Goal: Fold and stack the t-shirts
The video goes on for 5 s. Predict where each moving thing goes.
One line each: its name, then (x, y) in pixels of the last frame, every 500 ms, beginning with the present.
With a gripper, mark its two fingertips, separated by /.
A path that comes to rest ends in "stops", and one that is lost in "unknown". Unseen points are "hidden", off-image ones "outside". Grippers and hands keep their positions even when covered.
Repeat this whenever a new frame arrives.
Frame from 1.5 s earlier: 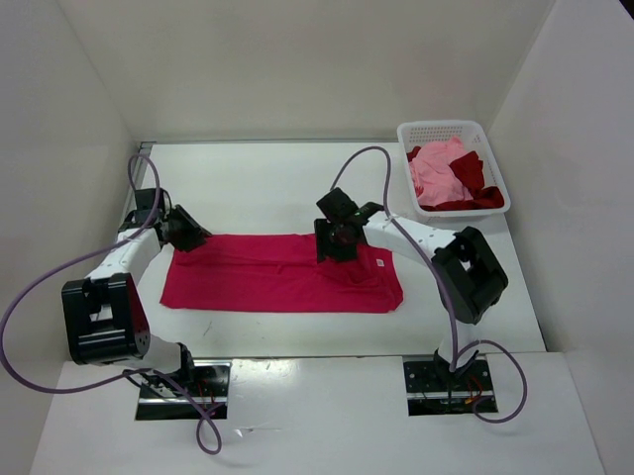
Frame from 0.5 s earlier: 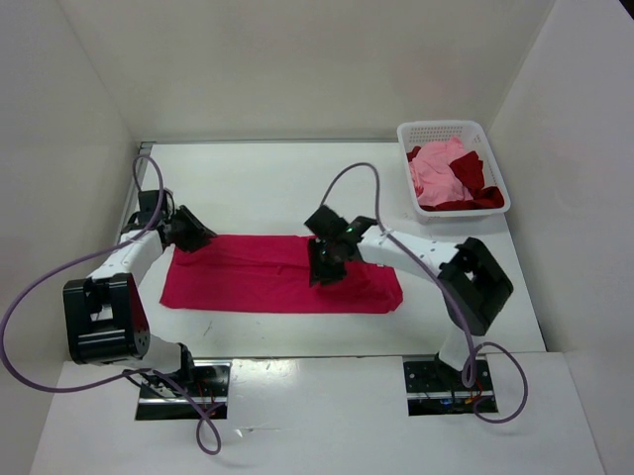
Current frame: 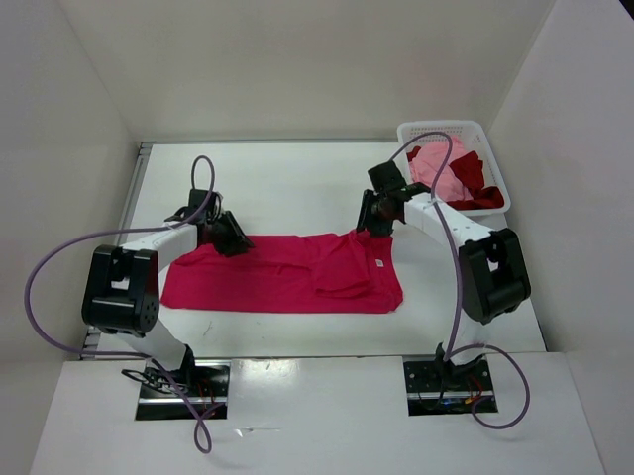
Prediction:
robot's left gripper: (248, 249)/(253, 246) (249, 251)/(254, 247) (249, 251)/(254, 247) (243, 248)/(248, 244) (233, 246)/(238, 242) (226, 244)/(231, 239) (235, 246)/(240, 242) (235, 248)/(240, 244) (236, 248)/(240, 244) (236, 248)/(241, 244) (246, 253)/(251, 249)
robot's right gripper: (358, 231)/(369, 234) (351, 235)/(361, 237) (351, 240)/(362, 242) (358, 249)/(359, 249) (381, 266)/(381, 266) (378, 257)/(388, 262) (329, 290)/(334, 290) (314, 290)/(326, 289) (310, 282)/(310, 282) (300, 298)/(311, 296) (375, 240)/(380, 242)

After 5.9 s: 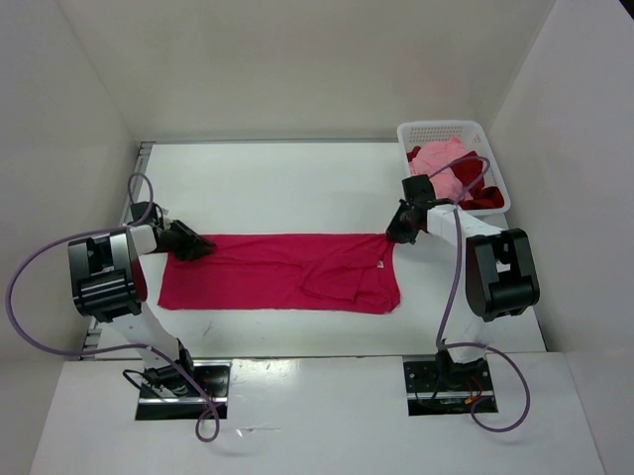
robot's left gripper: (211, 250)/(214, 245) (210, 244)/(213, 238) (277, 263)/(284, 259) (292, 286)/(303, 283) (297, 289)/(308, 285) (306, 284)/(306, 284) (307, 279)/(307, 279) (297, 291)/(305, 288) (272, 258)/(280, 253) (237, 251)/(244, 245) (216, 251)/(221, 243)
robot's right gripper: (389, 238)/(389, 238) (385, 225)/(393, 230) (356, 279)/(361, 282) (346, 292)/(354, 295) (349, 292)/(357, 296) (354, 295)/(354, 295) (353, 292)/(353, 292) (356, 290)/(363, 293) (371, 250)/(381, 255) (378, 246)/(383, 248) (388, 237)/(388, 237)

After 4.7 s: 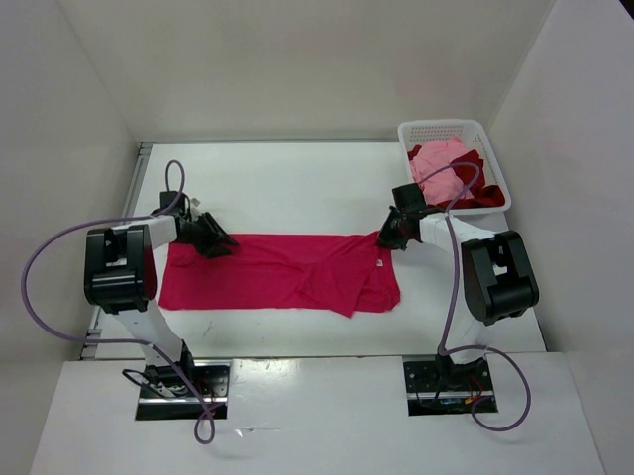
crimson t-shirt: (280, 272) (279, 269) (279, 269) (278, 268) (257, 237) (255, 228) (254, 228) (254, 228) (254, 228) (254, 228) (290, 236)
robot's left gripper: (231, 251)/(237, 244) (211, 251)/(215, 243) (205, 245)/(213, 234) (251, 232)/(251, 232) (249, 236)/(256, 232) (228, 229)/(234, 225) (181, 237)/(181, 237) (184, 255)/(184, 255) (187, 267)/(187, 267) (198, 259)/(198, 259) (216, 251)/(225, 242)
robot's right gripper: (379, 244)/(379, 244) (390, 235)/(392, 237) (376, 226)/(383, 230) (342, 273)/(342, 273) (300, 173)/(301, 174) (301, 208)/(301, 208) (273, 278)/(273, 278) (269, 278)/(273, 278) (256, 268)/(269, 269) (261, 257)/(271, 259) (318, 252)/(318, 252)

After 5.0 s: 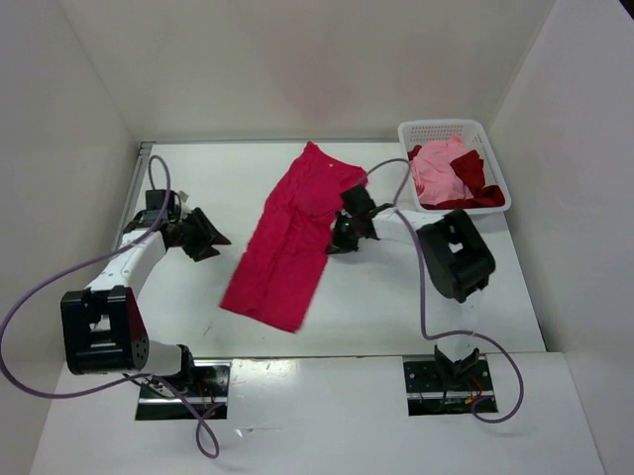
crimson t-shirt: (293, 237) (323, 250) (322, 249) (317, 241) (311, 237) (311, 237) (311, 237) (310, 237) (312, 230) (314, 223) (315, 219)
robot's left gripper: (219, 251)/(229, 242) (266, 220)/(278, 213) (298, 191)/(303, 188) (281, 181)/(284, 178) (258, 224)/(269, 217) (262, 296)/(274, 288) (263, 319)/(276, 312) (271, 322)/(271, 322) (267, 307)/(267, 307) (277, 229)/(277, 229) (269, 221)/(274, 217)
robot's right gripper: (326, 253)/(326, 253) (351, 253)/(361, 256) (352, 257)/(362, 260) (352, 264)/(362, 268) (354, 286)/(364, 290) (350, 313)/(362, 319) (349, 314)/(355, 317) (348, 324)/(348, 324) (349, 319)/(349, 319) (353, 237)/(353, 237) (349, 221)/(355, 223)

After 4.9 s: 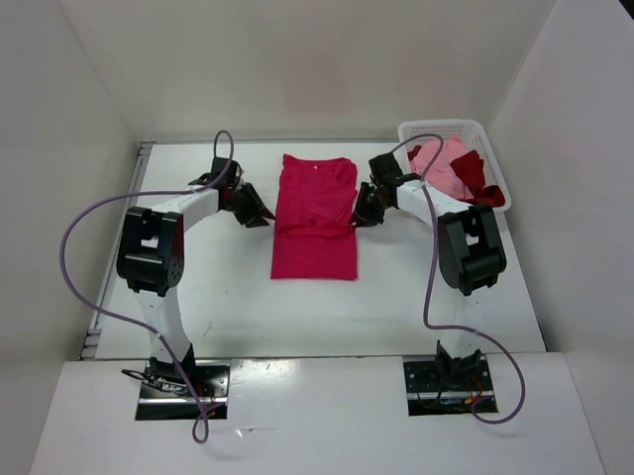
crimson t-shirt: (315, 219) (315, 219) (315, 219) (315, 219) (315, 219) (315, 231) (316, 245) (317, 248) (320, 238) (323, 228) (323, 228)
robot's left gripper: (269, 223)/(275, 218) (292, 254)/(296, 252) (283, 271)/(286, 269) (266, 267)/(275, 262) (268, 280)/(276, 275) (274, 277)/(274, 277) (269, 280)/(269, 280) (269, 241)/(269, 241) (291, 199)/(291, 199) (268, 208)/(286, 197) (297, 228)/(298, 227)
robot's right gripper: (350, 223)/(354, 225) (326, 227)/(326, 227) (318, 239)/(318, 239) (324, 201)/(324, 201) (349, 279)/(359, 283) (346, 277)/(351, 279) (345, 286)/(345, 286) (353, 250)/(353, 250) (361, 206)/(361, 206) (358, 185)/(373, 191) (363, 231)/(378, 238)

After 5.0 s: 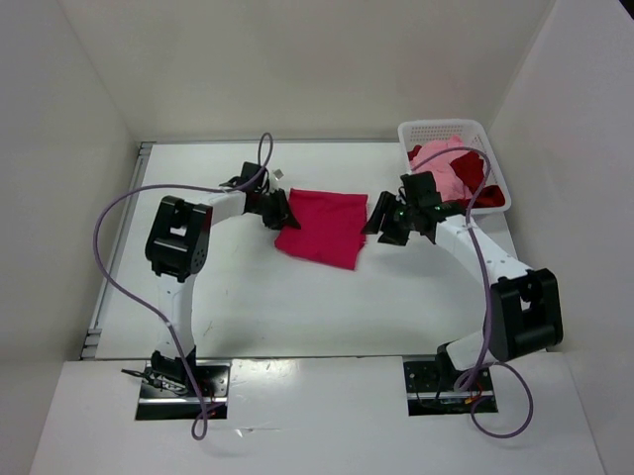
crimson t-shirt: (323, 228) (227, 189) (165, 176) stops
light pink t-shirt: (439, 173) (439, 173) (439, 173) (439, 173) (438, 175) (436, 175) (414, 157) (315, 202) (282, 264) (289, 280) (289, 280)
robot's left gripper: (297, 228)/(298, 227) (207, 192)/(212, 185) (187, 225)/(199, 201) (295, 253)/(299, 251) (314, 275)/(321, 274) (314, 275)/(322, 273) (308, 237)/(316, 234) (237, 218)/(243, 209) (207, 224)/(215, 213) (252, 264)/(267, 259) (254, 270)/(266, 266)
robot's right gripper: (363, 231)/(378, 238) (364, 241)/(379, 248) (364, 240)/(373, 244) (433, 167)/(437, 170) (423, 162)/(437, 172) (417, 171)/(417, 171) (438, 101)/(438, 101) (344, 72)/(344, 72) (356, 216)/(364, 222) (330, 280)/(337, 281) (327, 298)/(341, 299)

